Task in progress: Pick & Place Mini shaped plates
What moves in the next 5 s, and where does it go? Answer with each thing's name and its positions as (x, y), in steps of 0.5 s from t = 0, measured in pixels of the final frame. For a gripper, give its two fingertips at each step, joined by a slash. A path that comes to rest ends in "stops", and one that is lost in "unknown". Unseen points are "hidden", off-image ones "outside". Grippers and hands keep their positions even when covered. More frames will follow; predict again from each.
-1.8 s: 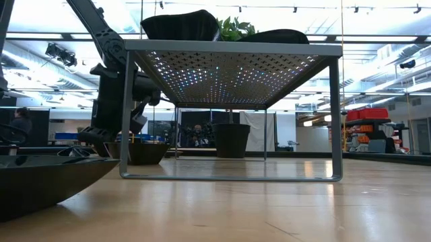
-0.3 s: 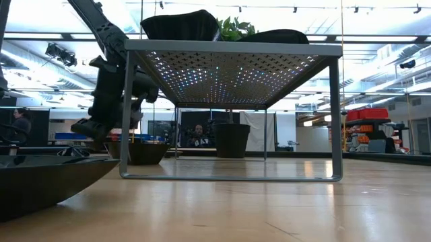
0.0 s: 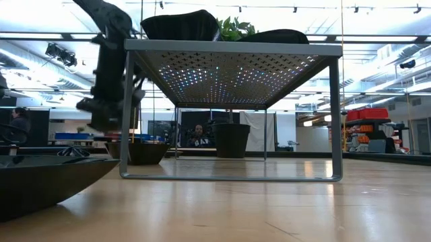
small black bowl: (110, 126) (126, 87) (135, 11) (178, 3) hidden hidden hidden (238, 0) hidden hidden hidden
robot's left gripper: (103, 125)/(103, 125) (120, 84)/(120, 85) (149, 36)/(149, 36) outside outside outside outside outside outside outside outside

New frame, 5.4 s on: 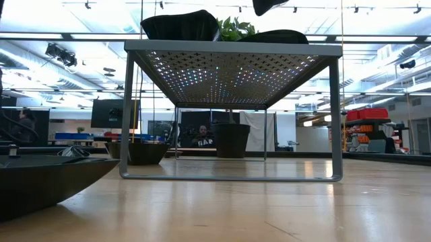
small black bowl: (271, 0) hidden (254, 0) (255, 4) (258, 7) (262, 7) (266, 8) (267, 13) (269, 15) (271, 16) (271, 23)
robot's left gripper: outside outside outside outside outside outside outside (250, 4)/(250, 3) (250, 7)/(250, 6) (251, 15)/(250, 14) (252, 14)/(249, 12)

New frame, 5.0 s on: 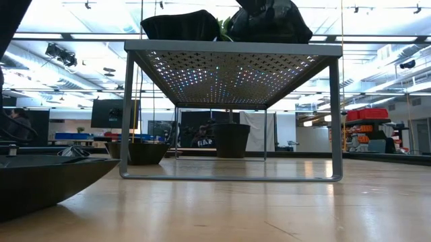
small black bowl: (271, 23) (273, 31) (271, 39) stops
robot's left gripper: (252, 14)/(249, 12) (252, 13)/(246, 10) outside outside outside outside outside outside (131, 20)/(122, 12) (140, 64)/(138, 61) (148, 86)/(149, 84)

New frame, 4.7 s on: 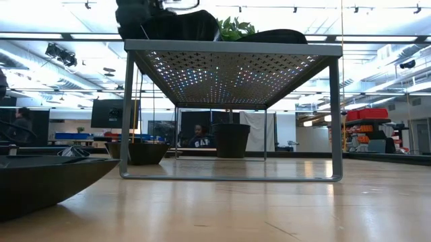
robot's left gripper: (144, 74)/(144, 72) (154, 87)/(156, 84) (153, 98)/(158, 94) (151, 125)/(162, 118) (152, 142)/(163, 136) (158, 148)/(169, 143) (159, 151)/(170, 145) (159, 156)/(170, 151) (160, 155)/(167, 152) stops

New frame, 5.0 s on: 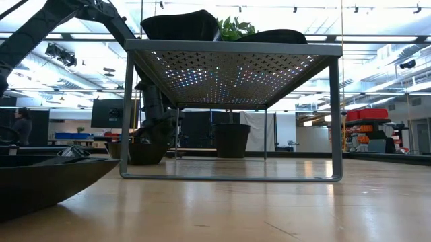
shallow black mini plate: (169, 154) (169, 154) (159, 141) (152, 118) (150, 85) hidden (226, 28) (239, 30) (243, 37) (240, 42) hidden
robot's left gripper: (162, 154)/(164, 153) (163, 153)/(163, 153) (157, 142)/(157, 142) (155, 123)/(155, 123) (163, 96)/(163, 96) (187, 73)/(187, 73) (212, 39)/(212, 39) (233, 27)/(233, 27) (243, 47)/(243, 47) (241, 60)/(241, 60) (227, 59)/(227, 59)

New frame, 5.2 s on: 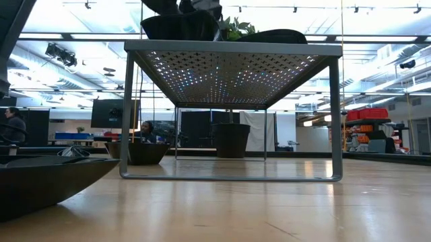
robot's left gripper: (230, 64)/(230, 64) (234, 73)/(234, 73) (236, 72)/(236, 72) (237, 71)/(238, 71) (241, 71)/(241, 71) (239, 74)/(239, 74) (237, 80)/(239, 74) (215, 63)/(217, 56) (177, 65)/(180, 59) (151, 85)/(154, 79) (131, 113)/(138, 106)

